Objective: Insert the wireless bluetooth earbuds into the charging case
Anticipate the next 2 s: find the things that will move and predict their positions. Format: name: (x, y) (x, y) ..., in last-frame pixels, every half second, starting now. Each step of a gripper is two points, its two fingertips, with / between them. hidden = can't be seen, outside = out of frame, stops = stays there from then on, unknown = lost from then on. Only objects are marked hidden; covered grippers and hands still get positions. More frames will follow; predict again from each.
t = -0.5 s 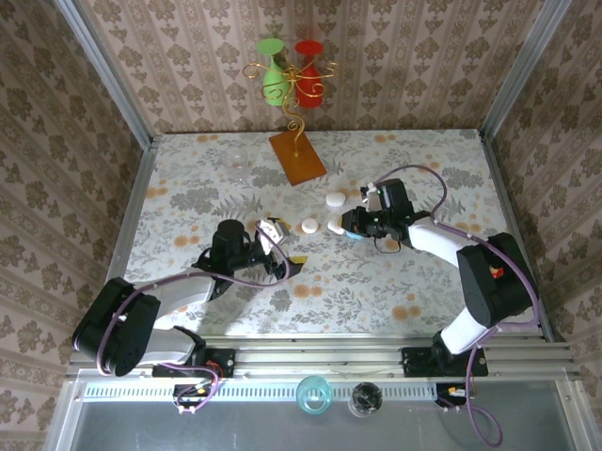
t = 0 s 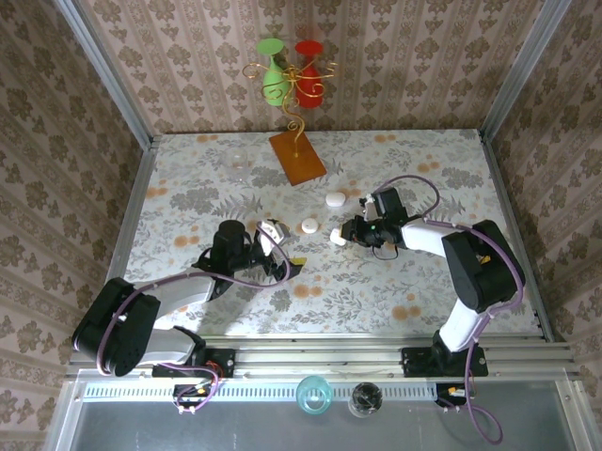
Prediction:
robot's left gripper: (290, 230)/(305, 258) (286, 229)/(303, 257) (234, 202)/(264, 221) (194, 217)/(227, 223) (186, 214)/(218, 216)
robot's right gripper: (341, 234)/(346, 235) (341, 228)/(353, 232) (372, 196)/(404, 193) (407, 210)/(440, 212) (404, 207)/(436, 209)

